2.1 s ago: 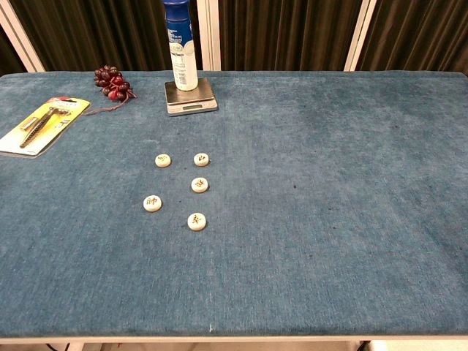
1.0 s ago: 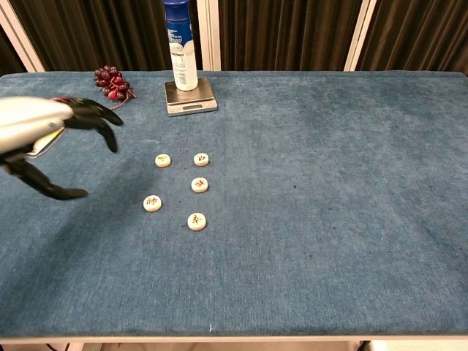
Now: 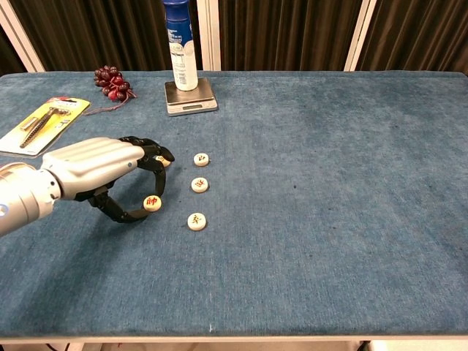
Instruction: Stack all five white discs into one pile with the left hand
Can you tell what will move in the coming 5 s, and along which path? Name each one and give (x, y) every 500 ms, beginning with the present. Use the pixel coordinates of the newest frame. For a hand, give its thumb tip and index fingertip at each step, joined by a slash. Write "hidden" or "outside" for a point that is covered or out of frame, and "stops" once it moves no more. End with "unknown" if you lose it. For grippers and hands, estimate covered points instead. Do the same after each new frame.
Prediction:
white disc with red character: (152, 203) (161, 187) (200, 148) (200, 152) stops
white disc with dark character: (162, 160) (162, 160) (162, 160) (162, 160) (162, 160) (162, 160) (162, 160) (162, 160) (163, 160) (171, 154) (188, 146)
left robot hand: (148, 212)/(159, 195) (156, 195)/(165, 178) (196, 155)/(203, 141) (197, 158)/(202, 145) (198, 161)/(203, 147) (198, 161)/(205, 146) (188, 155)/(196, 139) (165, 159)/(173, 142) (160, 167)/(166, 151) (168, 161)/(172, 147) (186, 152)/(190, 138)

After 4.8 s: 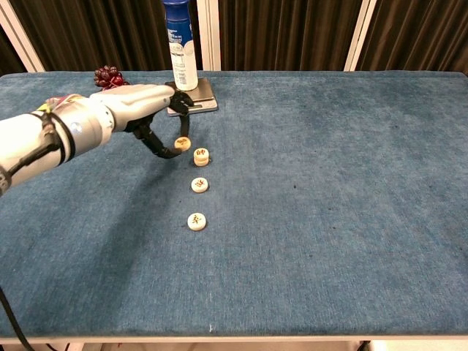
white disc with dark character: (182, 144) (198, 148) (200, 149) stops
white disc with red character: (200, 185) (200, 185) (200, 185) (200, 185) (200, 185) (200, 185) (200, 185) (200, 185) (200, 185) (202, 185) (207, 149)
left robot hand: (179, 151)/(184, 136) (196, 154)/(199, 140) (198, 155)/(202, 142) (197, 156)/(202, 143) (197, 152)/(206, 136) (199, 168)/(214, 145) (196, 186)/(213, 165) (193, 192)/(209, 172) (194, 192)/(204, 177) (197, 192)/(205, 178) (202, 156)/(209, 141)

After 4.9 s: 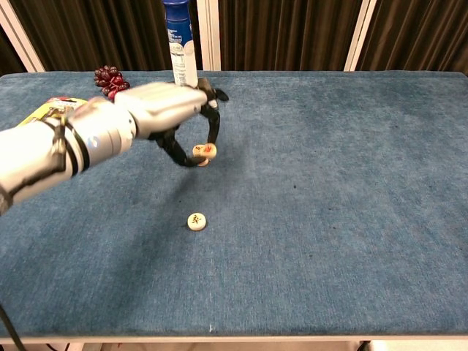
white disc with red character: (208, 151) (199, 139) (201, 143) stops
white disc with dark character: (197, 222) (197, 222) (197, 222) (197, 222) (197, 222) (197, 222) (197, 222) (197, 222) (196, 221) (202, 194) (211, 147)
left robot hand: (204, 159)/(211, 143) (196, 146)/(201, 132) (197, 151)/(203, 137) (197, 151)/(203, 137) (195, 152)/(202, 138) (199, 142)/(208, 125) (190, 191)/(204, 169) (185, 232)/(203, 206) (189, 234)/(203, 213) (197, 202)/(208, 186) (207, 155)/(215, 140)

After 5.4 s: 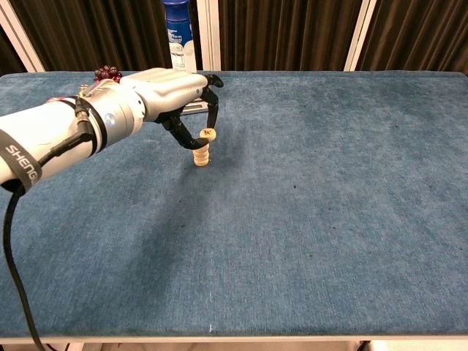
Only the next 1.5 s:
left robot hand: (206, 141)/(210, 128) (200, 144)/(204, 131) (197, 146)/(201, 133) (162, 117)/(182, 78)

